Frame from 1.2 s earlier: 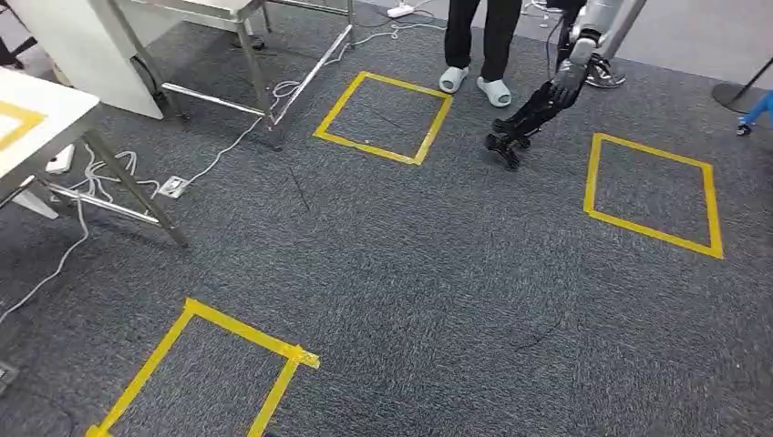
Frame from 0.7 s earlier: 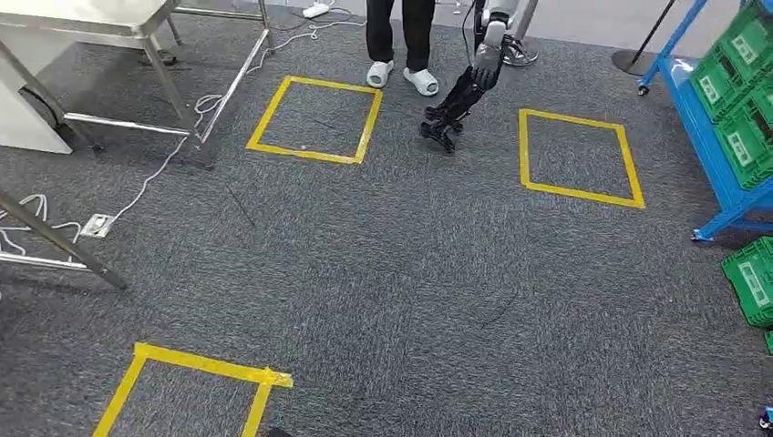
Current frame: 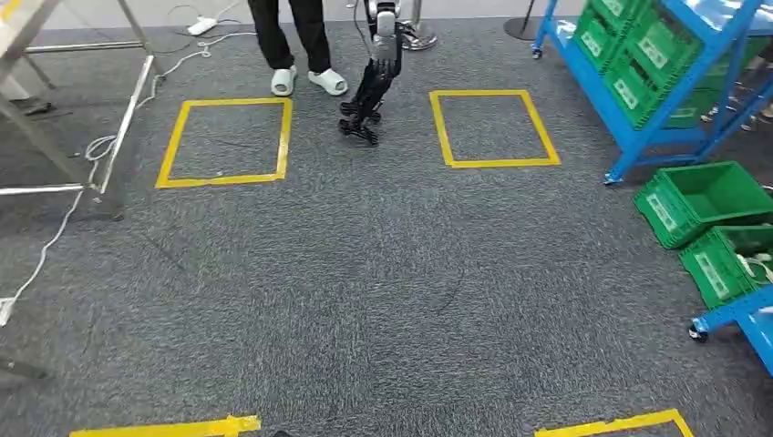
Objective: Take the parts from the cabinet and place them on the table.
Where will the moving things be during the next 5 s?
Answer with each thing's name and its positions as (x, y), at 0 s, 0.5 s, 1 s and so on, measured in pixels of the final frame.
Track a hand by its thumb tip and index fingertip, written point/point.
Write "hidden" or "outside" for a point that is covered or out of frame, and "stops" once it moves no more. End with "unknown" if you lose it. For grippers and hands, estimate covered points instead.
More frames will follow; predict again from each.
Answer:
five-fingered robot hand: (372, 68)/(380, 78) (286, 76)/(296, 87) (210, 96)/(223, 106) (126, 127)/(142, 138) (62, 164)/(80, 174) outside outside outside outside outside outside

